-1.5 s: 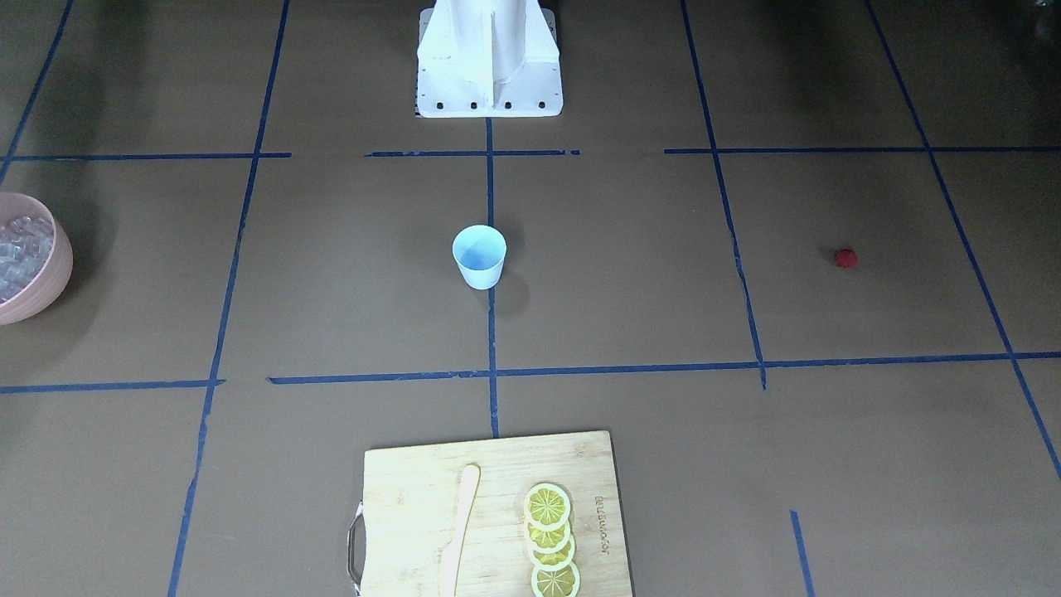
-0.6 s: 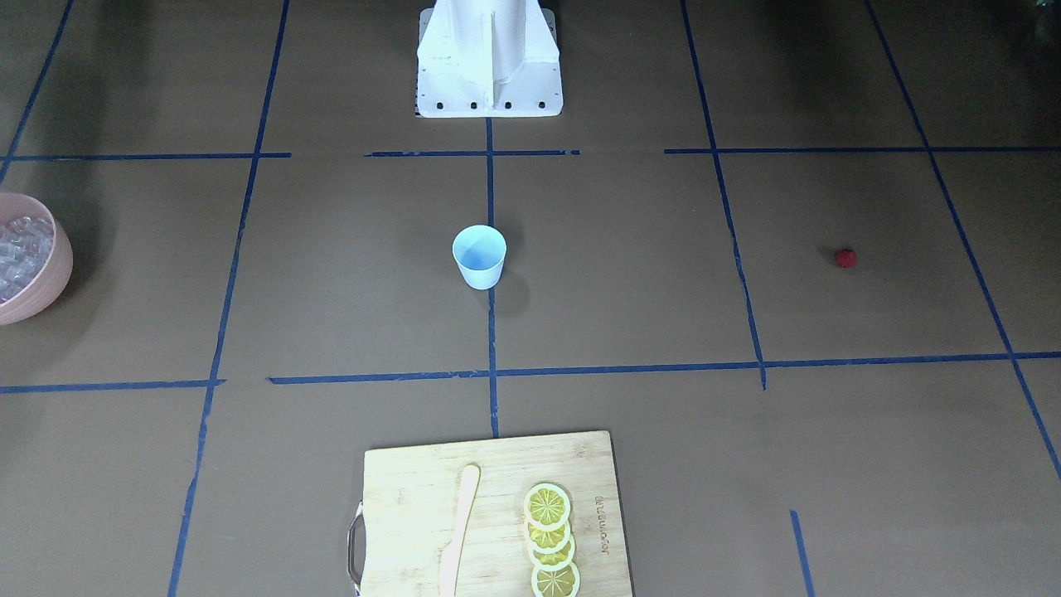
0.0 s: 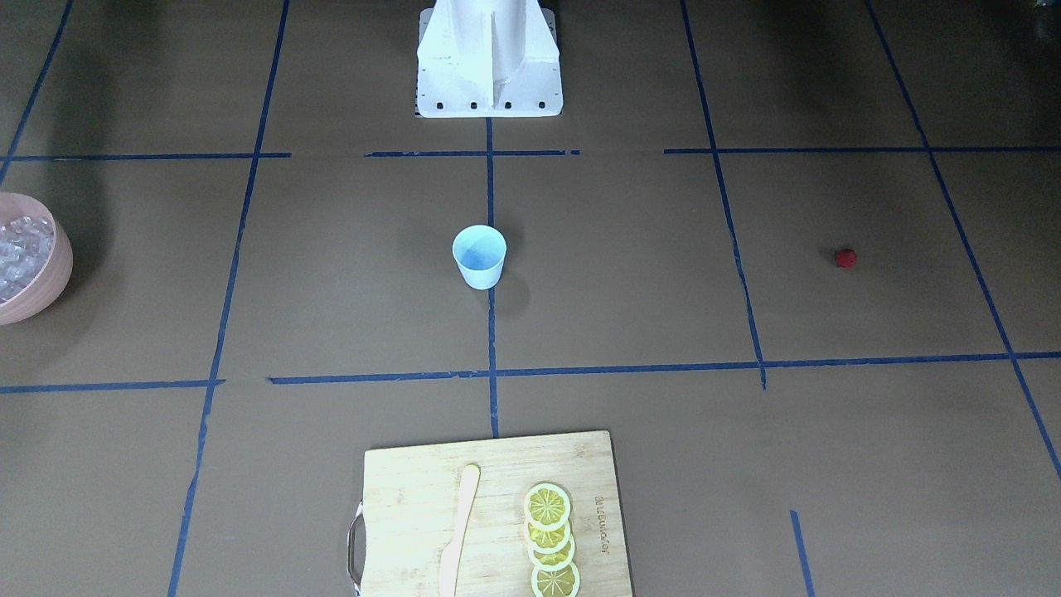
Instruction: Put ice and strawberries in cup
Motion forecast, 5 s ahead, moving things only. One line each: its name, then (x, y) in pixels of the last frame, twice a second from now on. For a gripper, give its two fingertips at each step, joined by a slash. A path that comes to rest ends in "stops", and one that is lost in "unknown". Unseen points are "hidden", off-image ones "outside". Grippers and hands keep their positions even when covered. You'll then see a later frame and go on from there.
clear ice cube: hidden hidden (101, 198) (275, 195) (408, 207) (448, 216) (468, 225) hidden hidden hidden hidden
robot's right gripper: outside outside (115, 190)/(101, 194) (320, 174)/(306, 176) (440, 202)/(427, 202) (474, 221)/(460, 220) (480, 222)/(457, 220) (484, 222)/(452, 219) (483, 223)/(451, 219) (469, 217)/(435, 214) (325, 198)/(286, 198)

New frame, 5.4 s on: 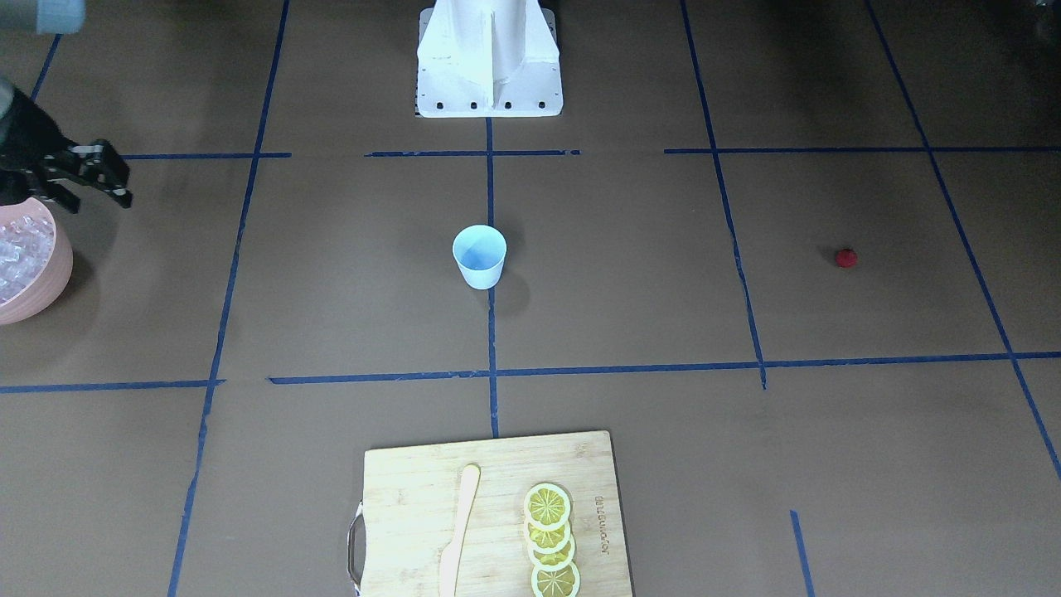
clear ice cube: (10, 254) (10, 254) (10, 254) (10, 254) (10, 254) (9, 252) (42, 231) (89, 202) (225, 206) (387, 220) (458, 237)
robot's right gripper: (144, 200)/(98, 205) (39, 213)/outside (26, 228)/outside (27, 246)/outside (38, 246)/outside (36, 248)/(2, 249) (28, 237)/(12, 238) (72, 199)/(56, 200) (276, 191)/(263, 191) (423, 216)/(410, 215) (477, 236)/(464, 234)

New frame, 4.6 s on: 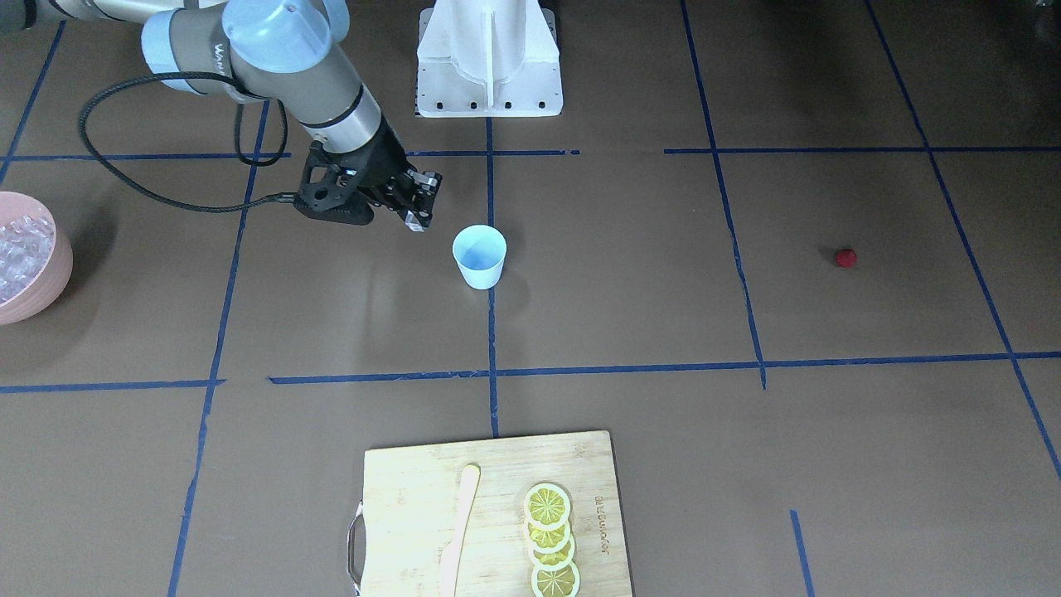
clear ice cube: (414, 222) (467, 240) hidden hidden hidden hidden hidden hidden hidden hidden hidden
robot's right gripper: (437, 221)/(424, 220) (479, 236)/(466, 234) (486, 237)/(462, 233) (491, 237)/(457, 231) (435, 226)/(392, 220) (249, 206)/(193, 205) (74, 214)/(7, 222) (1, 242)/outside (2, 267)/outside (13, 276)/outside (13, 273)/outside

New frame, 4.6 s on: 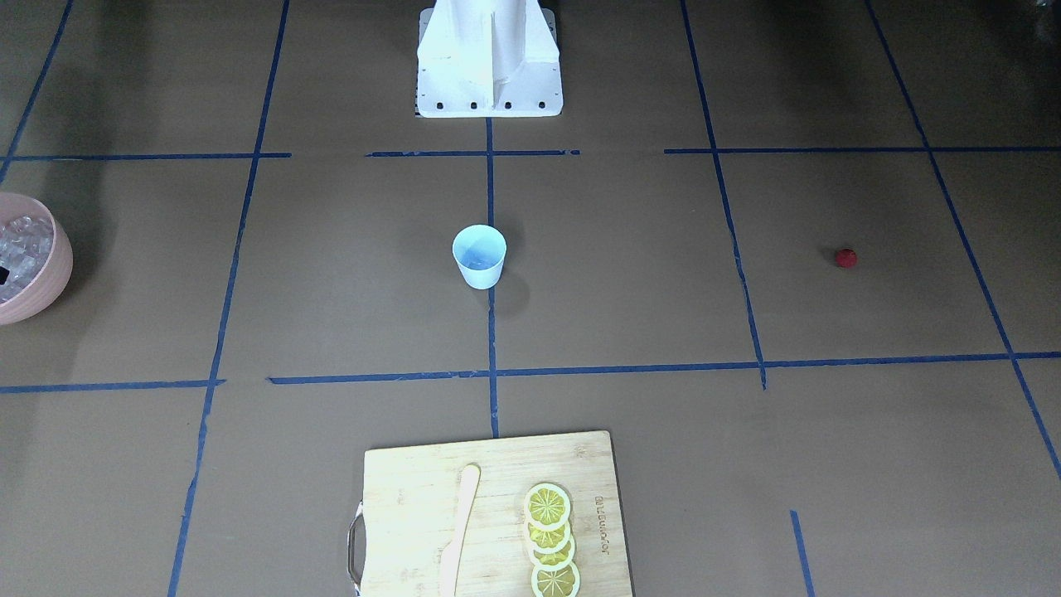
clear ice cube: hidden hidden hidden hidden hidden hidden (257, 207) (377, 222) (472, 237) (476, 253) (477, 260)
robot's right gripper: (14, 276)/outside (13, 273)/outside (10, 273)/outside (3, 271)/outside outside (86, 205)/(72, 204) (321, 200)/(308, 197) (456, 226)/(443, 221) (478, 230)/(464, 224) (479, 235)/(461, 227) (488, 238)/(461, 227)

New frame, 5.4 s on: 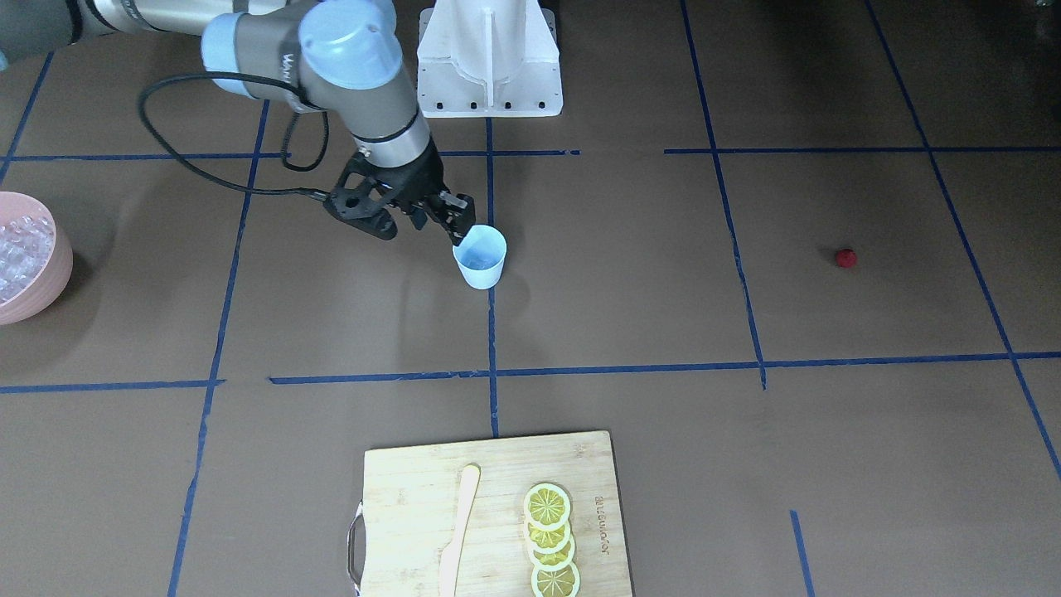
red strawberry: (846, 257) (846, 257) (846, 257) (846, 257) (846, 257) (846, 257) (846, 257) (841, 255) (827, 248) (767, 232) (625, 220)
robot's left gripper: outside (1059, 136)/(999, 125) (940, 199)/(880, 188) (898, 250)/(840, 244) (888, 270)/(833, 265) (891, 259)/(837, 255) (879, 253)/(830, 248) (865, 253)/(835, 250) (837, 244)/(819, 241) (729, 215)/(711, 213) (552, 188)/(533, 187)
robot's right gripper: (458, 234)/(425, 221) (322, 205)/(272, 191) (177, 201)/(116, 195) (82, 189)/(17, 188) (70, 185)/(5, 185) (70, 184)/(5, 184) (70, 184)/(5, 184) (69, 183)/(4, 183) (69, 183)/(4, 183) (54, 181)/outside (36, 174)/outside

